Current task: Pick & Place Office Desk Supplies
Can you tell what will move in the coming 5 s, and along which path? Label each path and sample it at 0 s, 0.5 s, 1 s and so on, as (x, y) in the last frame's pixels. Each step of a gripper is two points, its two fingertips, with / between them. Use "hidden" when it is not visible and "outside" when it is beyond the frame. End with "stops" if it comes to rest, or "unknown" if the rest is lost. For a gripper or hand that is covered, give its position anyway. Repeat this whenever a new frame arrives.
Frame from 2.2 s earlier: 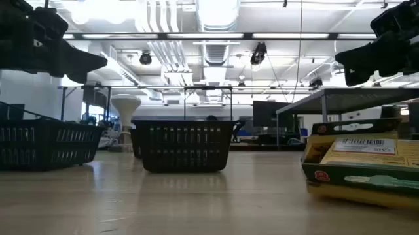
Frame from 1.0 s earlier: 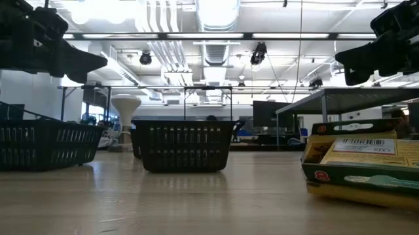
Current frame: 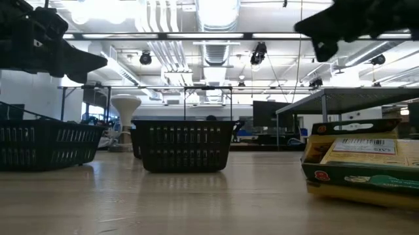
black plastic basket: (168, 143) (168, 143) (168, 143) (168, 143) (168, 143) (170, 138) (180, 116) (181, 99) (184, 103) (219, 70) (275, 57)
robot's left gripper: (108, 63)/(107, 63) (108, 61)/(107, 60) (115, 37)/(114, 36) (133, 75)/(134, 74) (146, 129)/(149, 127) (152, 146)/(153, 146) (162, 113)/(162, 113) (166, 104)/(166, 104) (169, 101)/(169, 101) (182, 48)/(180, 40) (165, 75)/(162, 68)
robot's right gripper: (291, 32)/(291, 32) (257, 72)/(257, 72) (238, 88)/(238, 88) (240, 93)/(240, 93) (242, 89)/(242, 89) (245, 83)/(245, 83) (221, 72)/(224, 74) (196, 77)/(196, 80) (195, 92)/(194, 92) (225, 79)/(225, 79) (301, 58)/(301, 58)

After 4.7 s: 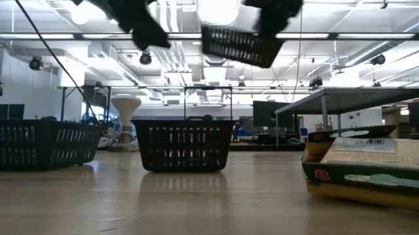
black plastic basket: (241, 46) (298, 64) (304, 76) (309, 88) (313, 95) (313, 95) (313, 95) (314, 95) (316, 94) stops
robot's left gripper: (170, 49)/(166, 40) (163, 85)/(160, 78) (161, 89)/(157, 82) stops
robot's right gripper: (256, 55)/(256, 55) (306, 64)/(306, 64) (318, 86)/(318, 86) (325, 97)/(325, 97) (323, 96)/(323, 96) (312, 76)/(314, 77) (305, 86)/(306, 87) (316, 92)/(316, 92) (328, 92)/(328, 92) (328, 87)/(324, 87) (326, 61)/(322, 64)

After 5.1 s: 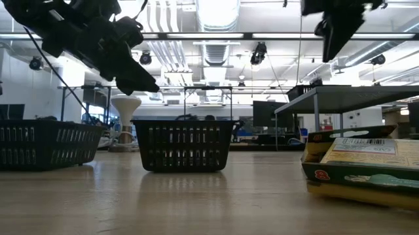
black plastic basket: (318, 95) (318, 95) (318, 95) (318, 95) (317, 95) (317, 95) (307, 95) (299, 95) (294, 95) stops
grey metal shelf riser: (354, 114) (354, 114) (354, 114) (354, 114) (353, 114) (351, 114) (343, 114) (337, 114) (331, 114) stops
robot's left gripper: (159, 89)/(154, 82) (160, 86)/(156, 78) (165, 77)/(160, 70) (164, 76)/(159, 68) stops
robot's right gripper: (331, 59)/(327, 61) (367, 92)/(366, 93) (321, 120)/(332, 119) (311, 116)/(323, 115) (308, 115)/(324, 115) (298, 110)/(310, 110) (303, 110)/(304, 110) (296, 107)/(298, 107) (282, 109)/(284, 109) (279, 109)/(281, 110) (278, 112)/(292, 113)

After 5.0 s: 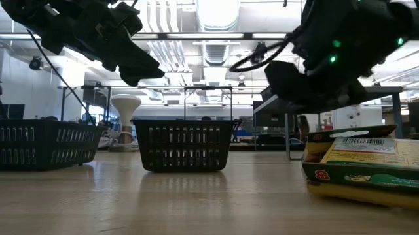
black plastic basket: (185, 146) (185, 146) (185, 146) (185, 146) (185, 146) (189, 121) (218, 79) (288, 58) (313, 69) (314, 75) (315, 81)
robot's left gripper: (164, 75)/(158, 66) (163, 74)/(157, 65) (159, 77)/(155, 68) (156, 83)/(153, 75) (152, 90)/(148, 83) (144, 101)/(140, 96) (146, 102)/(146, 99) stops
robot's right gripper: (278, 112)/(292, 113) (316, 93)/(320, 102) (199, 73)/(200, 81) (185, 128)/(184, 130) (184, 137)/(184, 137) (199, 131)/(199, 131) (239, 77)/(239, 77) (321, 62)/(321, 62) (338, 79)/(338, 79) (335, 79)/(341, 81) (321, 55)/(327, 59)

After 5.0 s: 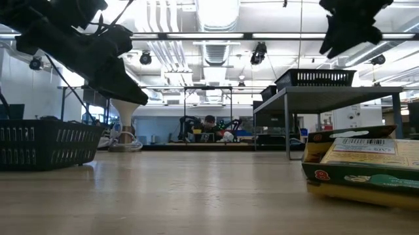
black plastic basket: (41, 145) (41, 145) (41, 145) (41, 145) (41, 145) (39, 143) (31, 131) (29, 138) (30, 145) (40, 145) (55, 146)
robot's left gripper: (147, 102)/(147, 99) (147, 102)/(148, 98) (147, 102)/(148, 98) (145, 106)/(146, 102) (141, 97)/(136, 94) (7, 101)/(3, 97) (9, 123)/(14, 120) (2, 136)/(11, 134) outside outside (12, 136)/(16, 135)
robot's right gripper: (321, 55)/(327, 59) (321, 79)/(323, 79) (314, 76)/(316, 76) (309, 60)/(310, 61) (259, 42)/(260, 44) (251, 116)/(251, 114) (252, 107)/(253, 105) stops

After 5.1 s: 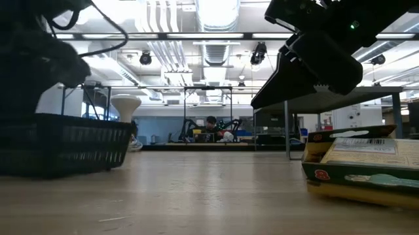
black plastic basket: (58, 146) (111, 138) (147, 135) (152, 136) (167, 137) (266, 81) (336, 46) (335, 58) (335, 69) stops
robot's left gripper: (23, 135)/(25, 134) (87, 129)/(88, 129) (122, 124)/(123, 123) (125, 122)/(126, 121) (143, 89)/(143, 81) (152, 71)/(151, 61) (156, 96)/(154, 87) (156, 93)/(155, 83) stops
robot's right gripper: (253, 106)/(253, 104) (228, 77)/(229, 78) (175, 83)/(183, 89) (174, 123)/(179, 121) (188, 123)/(188, 123) (230, 65)/(230, 65) (319, 47)/(319, 47) (325, 71)/(325, 71) (322, 72)/(322, 72) (322, 74)/(321, 74) (321, 75)/(319, 75)

